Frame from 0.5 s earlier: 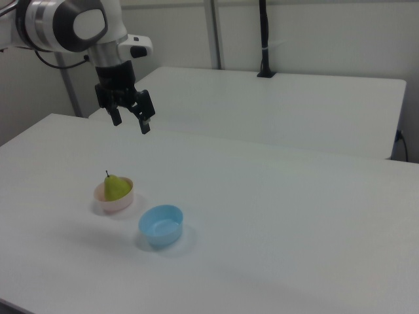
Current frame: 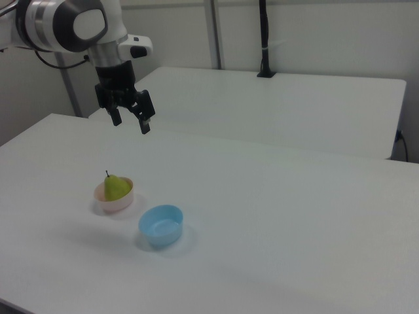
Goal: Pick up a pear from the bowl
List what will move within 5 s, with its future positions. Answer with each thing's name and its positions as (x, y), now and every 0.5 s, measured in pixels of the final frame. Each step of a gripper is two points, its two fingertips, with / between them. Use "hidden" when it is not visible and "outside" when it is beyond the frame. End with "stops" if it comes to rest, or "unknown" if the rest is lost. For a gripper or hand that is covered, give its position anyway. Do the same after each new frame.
green pear: (116, 188) (116, 188) (116, 188) (116, 188) (116, 188) (115, 184) (113, 179) (112, 173) (130, 168) (149, 173) (169, 181)
gripper: (146, 131)/(120, 124) (141, 132)/(114, 126) (120, 151)/(91, 148) (120, 177)/(93, 176) (124, 185)/(98, 183) (125, 189)/(103, 188) (125, 191)/(106, 190) (121, 178)/(103, 177) (133, 168)/(114, 167) (185, 180)/(167, 178) (196, 185)/(173, 184)

